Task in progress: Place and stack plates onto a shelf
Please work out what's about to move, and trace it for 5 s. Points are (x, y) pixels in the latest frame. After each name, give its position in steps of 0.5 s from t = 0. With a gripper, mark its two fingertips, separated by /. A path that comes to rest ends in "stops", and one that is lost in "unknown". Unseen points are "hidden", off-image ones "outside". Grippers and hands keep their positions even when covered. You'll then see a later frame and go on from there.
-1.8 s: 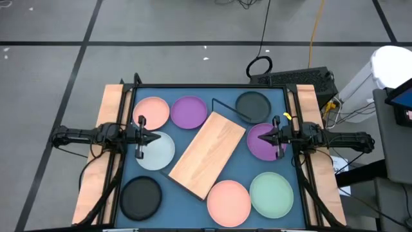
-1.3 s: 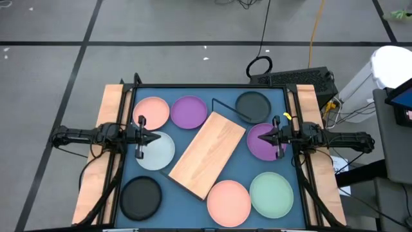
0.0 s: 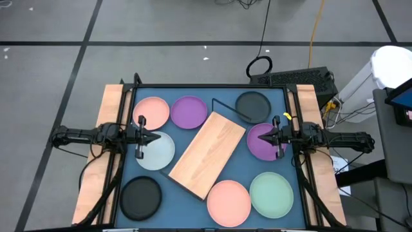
robot's left gripper: (161, 138)/(161, 138) (161, 138)/(161, 138) (161, 138)/(161, 138) (161, 138)/(161, 138) (161, 137)/(161, 137) (161, 137)/(161, 137) (161, 137)/(161, 137) (161, 137)/(161, 137) (161, 131)/(161, 131) (168, 125)/(168, 125) (176, 139)/(176, 139)
robot's right gripper: (257, 138)/(257, 138) (257, 138)/(257, 138) (257, 138)/(257, 138) (257, 138)/(257, 138) (258, 138)/(258, 138) (259, 129)/(259, 129) (252, 119)/(252, 119) (251, 125)/(251, 125) (250, 141)/(250, 141) stops

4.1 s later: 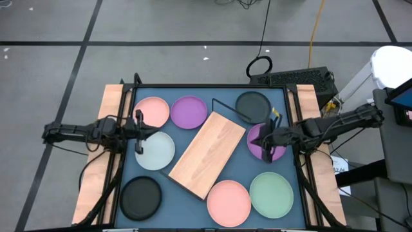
robot's left gripper: (161, 129)/(161, 129) (170, 126)/(170, 126) (177, 142)/(177, 142) (179, 146)/(179, 146) stops
robot's right gripper: (250, 143)/(250, 143) (251, 143)/(251, 143) (253, 144)/(253, 144) (255, 141)/(255, 141) (258, 122)/(258, 122) (261, 101)/(261, 101) (266, 98)/(267, 98) (264, 101)/(270, 99) (268, 104)/(273, 103) (268, 105)/(272, 104) (268, 106)/(270, 106)

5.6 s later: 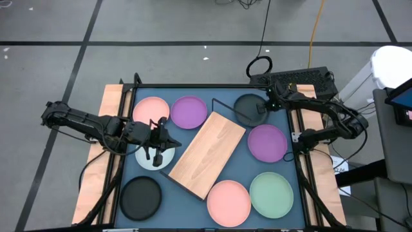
black plate: (251, 110) (256, 96) (259, 85) (254, 84) (243, 98) (230, 118) (220, 134) (216, 140) (219, 139) (221, 135) (222, 132)
robot's right gripper: (267, 105)/(267, 105) (273, 90)/(273, 90) (280, 78)/(280, 78) (274, 75)/(274, 75) (262, 86)/(262, 86) (246, 103)/(246, 103) (234, 119)/(234, 119) (230, 128)/(230, 128) (235, 129)/(235, 129) (239, 126)/(239, 126) (239, 124)/(239, 124)

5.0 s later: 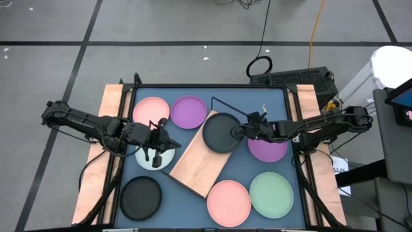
robot's right gripper: (239, 124)/(239, 124) (239, 123)/(239, 123) (238, 123)/(240, 122) (237, 130)/(239, 128) (237, 146)/(237, 145) (235, 151)/(235, 151) (232, 148)/(232, 148) (220, 149)/(220, 149) (210, 152)/(210, 152) (213, 149)/(213, 149) (216, 150)/(216, 150)

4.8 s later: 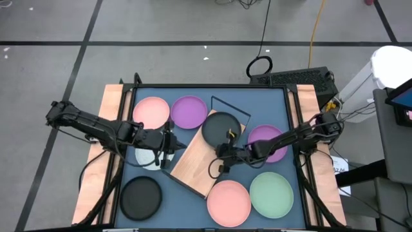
robot's left gripper: (187, 147)/(187, 147) (186, 141)/(186, 141) (180, 135)/(180, 135) (176, 134)/(176, 134) (174, 135)/(174, 135) (169, 133)/(169, 133) (164, 113)/(165, 115) (163, 110)/(167, 114) (159, 113)/(165, 119) (163, 118)/(168, 124) (161, 120)/(167, 126)
robot's right gripper: (215, 149)/(215, 149) (224, 152)/(224, 152) (233, 153)/(233, 153) (235, 154)/(235, 154) (236, 154)/(236, 154) (236, 154)/(236, 154) (235, 154)/(235, 154) (235, 154)/(235, 154) (234, 154)/(234, 154) (234, 154)/(234, 154) (235, 158)/(235, 158)

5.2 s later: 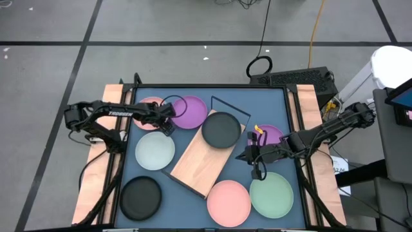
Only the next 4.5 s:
pink plate: (151, 113) (151, 112) (153, 110) (159, 112) (172, 121) (184, 134) (188, 144) (190, 151) (192, 153) (192, 164)
robot's left gripper: (159, 120)/(165, 126) (162, 122)/(163, 124) (162, 120)/(163, 121) (164, 124)/(164, 124) (173, 136)/(173, 136) (173, 152)/(173, 153) (170, 159)/(169, 160) (170, 155)/(169, 156) (173, 156)/(173, 156) (172, 164)/(171, 164)

